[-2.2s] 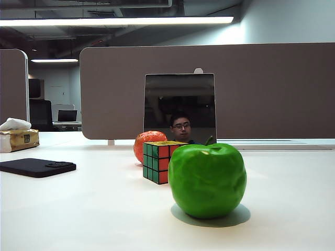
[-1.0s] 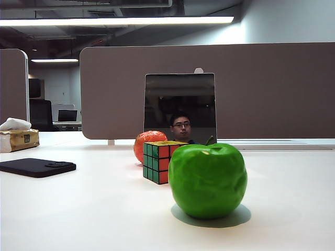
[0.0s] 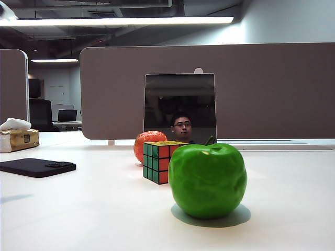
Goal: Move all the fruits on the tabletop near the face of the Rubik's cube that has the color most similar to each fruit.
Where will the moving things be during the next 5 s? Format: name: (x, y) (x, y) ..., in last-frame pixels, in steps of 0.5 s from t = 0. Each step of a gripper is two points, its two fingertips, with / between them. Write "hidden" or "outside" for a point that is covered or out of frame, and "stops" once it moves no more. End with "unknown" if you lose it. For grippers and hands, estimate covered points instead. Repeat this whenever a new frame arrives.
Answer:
green apple: (207, 180) (207, 180) (207, 180) (207, 180) (207, 180) (207, 180) (207, 180) (181, 178) (155, 175) (136, 170) (127, 168)
robot's left gripper: (4, 16)/(4, 16) (33, 33)/(33, 33) (50, 42)/(50, 42) (51, 36)/(51, 36) (62, 72)/(62, 72) (64, 70)/(64, 70) (64, 70)/(64, 70) (64, 70)/(64, 70) (64, 70)/(64, 70) (64, 71)/(64, 71) (62, 76)/(62, 76)
robot's right gripper: outside outside (330, 33)/(330, 33) (277, 41)/(277, 41) (280, 112)/(280, 112) (261, 163)/(261, 163) (250, 179)/(250, 179) (219, 181)/(219, 181) (173, 174)/(173, 174) (156, 172)/(156, 172) (131, 164)/(131, 164)

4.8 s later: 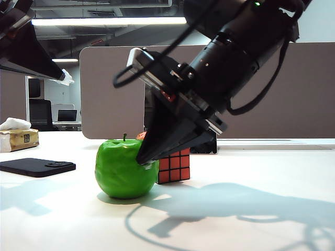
robot's left gripper: (62, 76)/(62, 76) (62, 76)/(62, 76) (62, 76)/(62, 76) (62, 76)/(62, 76) (62, 76)/(62, 76) (62, 76)/(62, 76) (62, 77)/(62, 77) (54, 88)/(54, 88) (40, 68)/(40, 68) (34, 69)/(34, 69) (34, 69)/(34, 69)
robot's right gripper: (139, 162)/(139, 162) (125, 180)/(125, 180) (117, 189)/(117, 189) (108, 179)/(108, 179) (119, 173)/(119, 173) (104, 165)/(104, 165) (107, 102)/(107, 102) (171, 90)/(171, 90) (185, 118)/(185, 118) (177, 124)/(177, 124) (177, 136)/(177, 136)

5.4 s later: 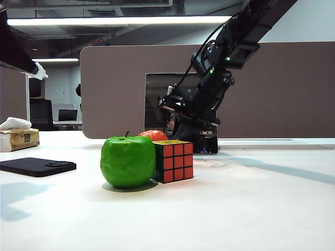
wrinkled red-orange fruit: (151, 148) (136, 150) (118, 152) (101, 154) (82, 157) (63, 159) (56, 160) (56, 161) (55, 162) (51, 167) (38, 171)
robot's left gripper: (34, 69)/(34, 69) (34, 69)/(34, 69) (34, 70)/(34, 70) (34, 71)/(34, 71) (29, 76)/(29, 76) (8, 87)/(8, 87) outside outside outside outside outside
robot's right gripper: (173, 138)/(173, 138) (166, 149)/(166, 149) (140, 154)/(140, 154) (115, 158)/(115, 158) (92, 163)/(92, 163) (76, 148)/(76, 148) (62, 129)/(62, 129) (53, 112)/(53, 112) (48, 134)/(48, 134) (55, 159)/(55, 159) (30, 138)/(30, 138)

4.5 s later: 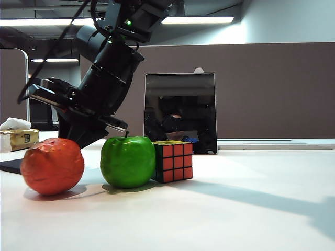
wrinkled red-orange fruit: (52, 166) (38, 171) (37, 171) (45, 173) (62, 178) (77, 182) (88, 181) (111, 179) (117, 180) stops
robot's right gripper: (56, 158)/(56, 158) (30, 139)/(30, 139) (3, 128)/(3, 128) (18, 153)/(18, 153) (34, 174)/(34, 174) (0, 177)/(0, 177) (37, 178)/(37, 178) (64, 179)/(64, 179) (71, 180)/(71, 180) (7, 138)/(7, 138) (46, 82)/(46, 82)

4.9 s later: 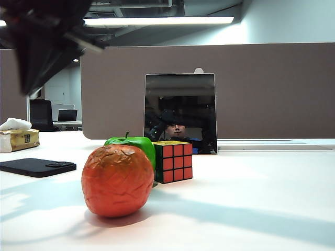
robot's left gripper: outside outside outside outside outside outside outside (3, 17)/(3, 17) (6, 70)/(6, 70) (13, 85)/(13, 85) (15, 121)/(15, 121)
robot's right gripper: (29, 90)/(29, 90) (105, 38)/(105, 38) (146, 17)/(146, 17) (192, 2)/(192, 2) (231, 29)/(231, 29) (248, 11)/(248, 11) (242, 7)/(242, 7) (242, 6)/(242, 6) (260, 16)/(260, 16) (284, 45)/(284, 45) (276, 66)/(276, 66)

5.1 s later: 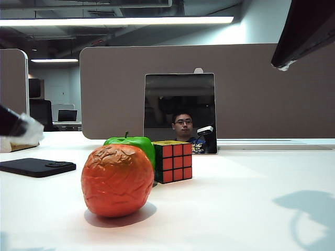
wrinkled red-orange fruit: (118, 180) (118, 180) (118, 180) (118, 180) (121, 178) (128, 176) (135, 175) (167, 166) (173, 165) (173, 168) (182, 166)
robot's left gripper: (18, 128)/(18, 128) (25, 136)/(25, 136) (48, 142)/(48, 142) (75, 158)/(75, 158) (82, 149)/(82, 149) (91, 156)/(91, 156) (94, 178)/(94, 178) (121, 179)/(121, 179) (145, 150)/(145, 150) (142, 157)/(142, 157) (157, 152)/(157, 152)
robot's right gripper: (275, 64)/(275, 64) (274, 64)/(274, 64) (266, 57)/(266, 57) (267, 59)/(267, 59) (268, 60)/(268, 60) (268, 60)/(268, 60) (268, 60)/(268, 60) (268, 60)/(268, 60) (274, 65)/(274, 65) stops

